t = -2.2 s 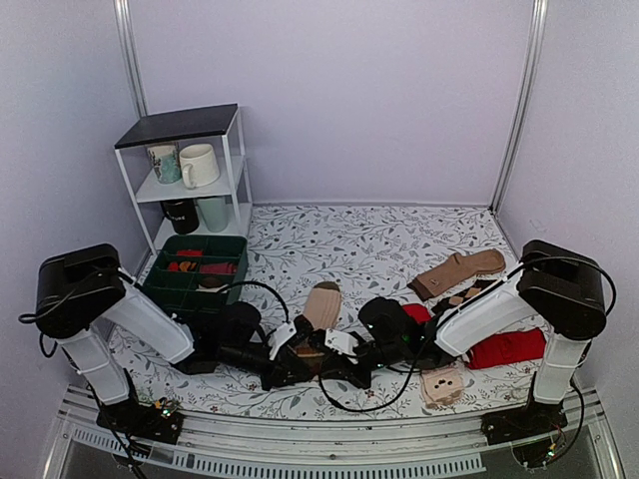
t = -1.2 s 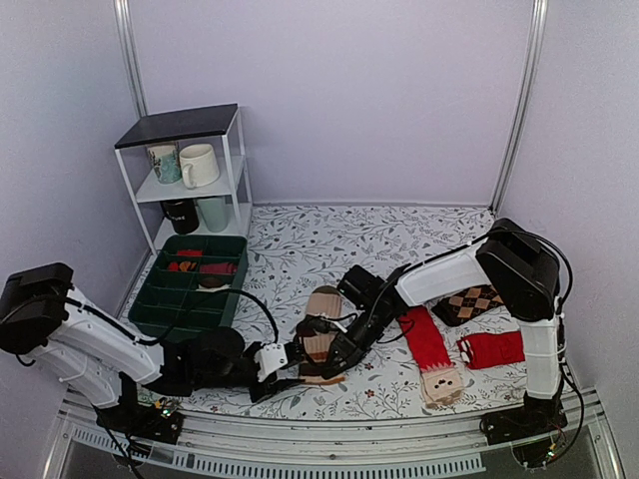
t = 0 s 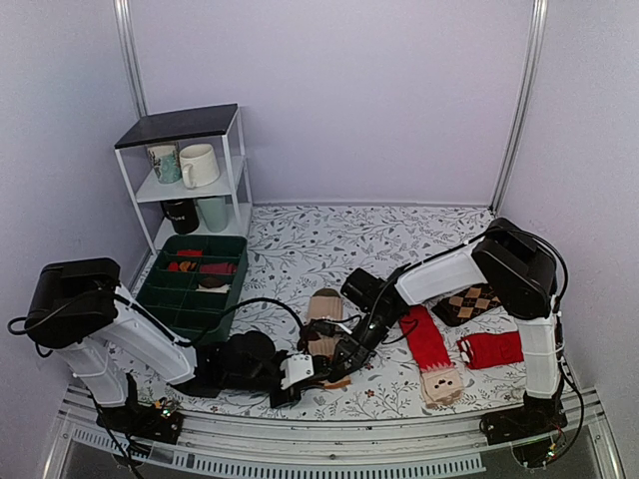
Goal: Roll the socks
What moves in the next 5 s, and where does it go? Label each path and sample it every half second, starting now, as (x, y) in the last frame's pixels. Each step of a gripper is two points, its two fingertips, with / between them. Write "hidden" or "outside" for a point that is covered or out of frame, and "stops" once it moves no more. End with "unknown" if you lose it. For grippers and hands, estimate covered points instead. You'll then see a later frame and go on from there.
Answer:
beige striped sock pair: (326, 339) (322, 340) (317, 339) (315, 339) (314, 339) (314, 339) (312, 342) (315, 345) (317, 346) stops
robot's left gripper: (321, 381)/(321, 383) (312, 381)/(313, 383) (303, 382)/(303, 384) (303, 383)/(304, 384) (303, 383)/(304, 384) (303, 383)/(304, 385) (286, 356)/(291, 369) (285, 372)/(290, 390) (306, 374)/(309, 394) (311, 384)/(314, 397) (312, 392)/(312, 394)
robot's right gripper: (333, 382)/(334, 382) (336, 368)/(340, 361) (329, 391)/(326, 370) (323, 391)/(322, 371) (319, 388)/(319, 367) (315, 382)/(315, 376) (314, 380)/(314, 378) (320, 382)/(321, 381) (326, 385)/(327, 385) (328, 387)/(329, 386) (327, 383)/(331, 381)

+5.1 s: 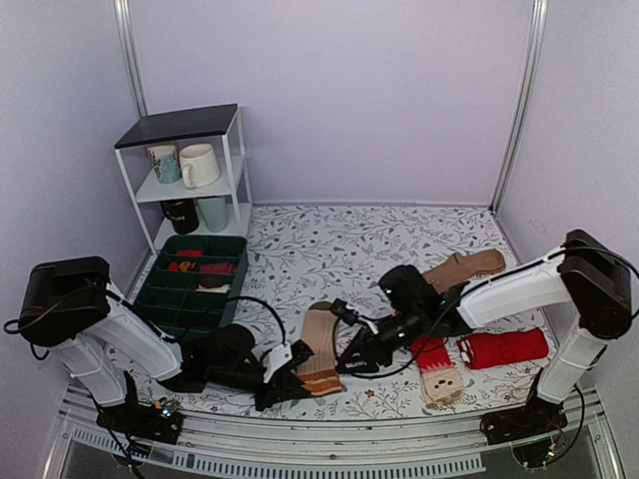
robot's left gripper: (307, 389)/(307, 391) (303, 392)/(303, 393) (304, 393)/(304, 394) (297, 382)/(299, 389) (282, 362)/(286, 381) (296, 368)/(301, 389) (303, 373)/(307, 393) (310, 384)/(311, 387) (301, 387)/(302, 389) stops
robot's right gripper: (337, 371)/(340, 361) (328, 395)/(325, 372) (325, 402)/(323, 379) (318, 390)/(319, 385) (315, 383)/(316, 380) (323, 382)/(324, 381) (324, 384)/(326, 383) (327, 384)/(329, 383) (332, 366)/(335, 348) (323, 406)/(320, 377) (317, 406)/(316, 384)

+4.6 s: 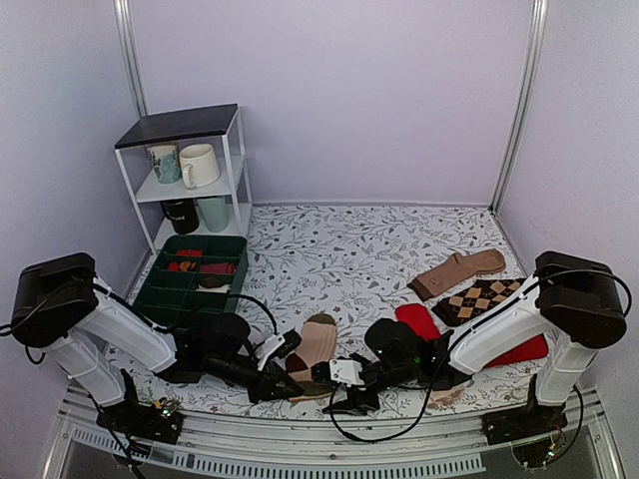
robot's left gripper: (299, 390)/(300, 392) (300, 391)/(301, 393) (282, 350)/(294, 383) (284, 360)/(292, 393) (291, 369)/(298, 400) (293, 383)/(293, 385) (296, 384)/(297, 387) (299, 387)/(300, 389) (299, 387)/(300, 389) (292, 381)/(296, 389) (281, 362)/(286, 376)
robot's right gripper: (323, 412)/(320, 383) (314, 396)/(314, 386) (313, 395)/(314, 388) (311, 387)/(312, 383) (313, 385)/(314, 383) (314, 385)/(315, 383) (333, 382)/(338, 369) (320, 399)/(318, 373) (315, 398)/(314, 373) (306, 388)/(307, 380) (307, 381)/(308, 375)

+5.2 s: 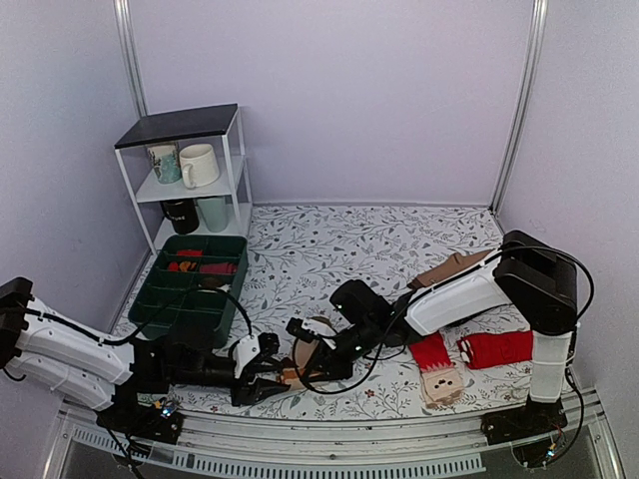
beige striped sock pair: (310, 356) (313, 357) (316, 357) (321, 357) (326, 356) (331, 355) stops
robot's left gripper: (284, 367)/(289, 387) (288, 367)/(295, 390) (294, 375)/(297, 384) (307, 377)/(308, 379) (315, 375)/(316, 377) (318, 376)/(318, 377) (310, 368)/(313, 375) (296, 348)/(301, 370) (306, 356)/(311, 380) (315, 360)/(318, 381) (318, 371)/(319, 374)
robot's right gripper: (307, 381)/(308, 376) (309, 381)/(311, 377) (312, 382)/(313, 378) (331, 380)/(336, 366) (331, 390)/(334, 365) (328, 395)/(331, 370) (322, 382)/(324, 373) (323, 374)/(324, 369) (323, 374)/(324, 370) (323, 374)/(324, 371) (325, 371)/(329, 364)

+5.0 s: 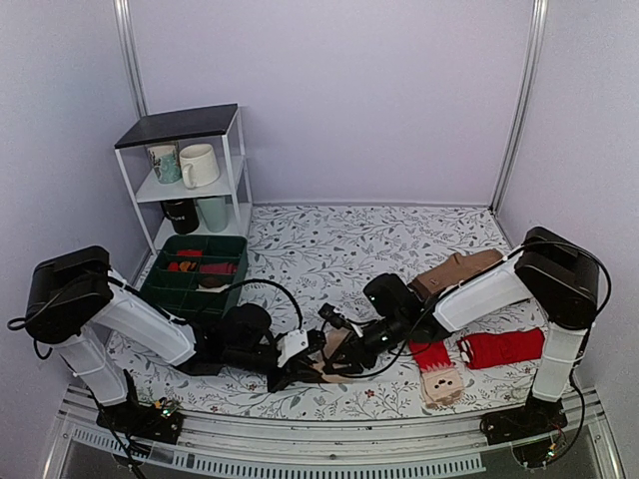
beige striped sock pair: (335, 354) (338, 354) (339, 355) (341, 352) (347, 336) (347, 337) (346, 339) stops
robot's left gripper: (319, 371)/(319, 374) (318, 373)/(318, 376) (318, 374)/(319, 377) (325, 372)/(325, 375) (332, 355)/(333, 358) (331, 358)/(332, 361) (331, 361)/(332, 363) (333, 361)/(334, 363) (320, 344)/(324, 355) (318, 346)/(320, 364) (324, 344)/(326, 363)
robot's right gripper: (325, 370)/(331, 362) (337, 322)/(352, 313) (344, 338)/(361, 332) (348, 332)/(348, 332) (350, 315)/(358, 311) (353, 342)/(363, 326) (346, 360)/(355, 341) (349, 363)/(354, 352) (345, 360)/(349, 356) stops

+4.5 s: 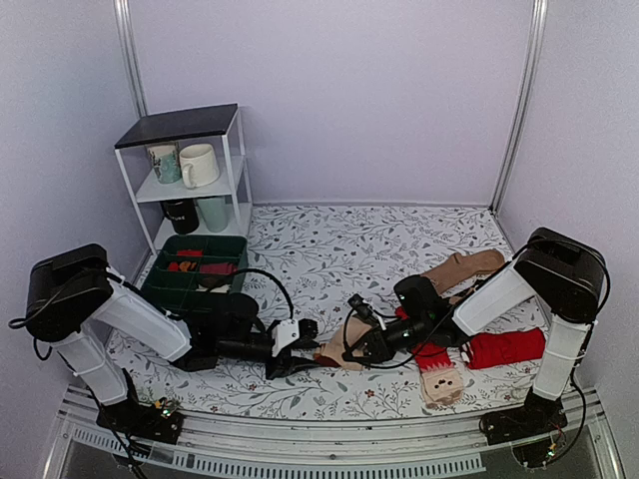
beige striped sock pair: (348, 342) (349, 342) (350, 342) (357, 341) (362, 343) (362, 343) (348, 328) (341, 318) (343, 317) (346, 316) (348, 315)
robot's left gripper: (317, 346)/(319, 364) (324, 345)/(326, 364) (331, 352)/(332, 354) (336, 355)/(336, 357) (340, 356)/(341, 358) (339, 355)/(340, 358) (325, 339)/(326, 341) (325, 334)/(326, 336) stops
robot's right gripper: (346, 360)/(349, 357) (346, 360)/(349, 357) (346, 359)/(350, 357) (349, 328)/(366, 322) (365, 324)/(386, 321) (366, 326)/(376, 325) (346, 305)/(347, 305) (335, 302)/(350, 298) (354, 286)/(370, 274) (349, 333)/(361, 314) (346, 336)/(354, 323)

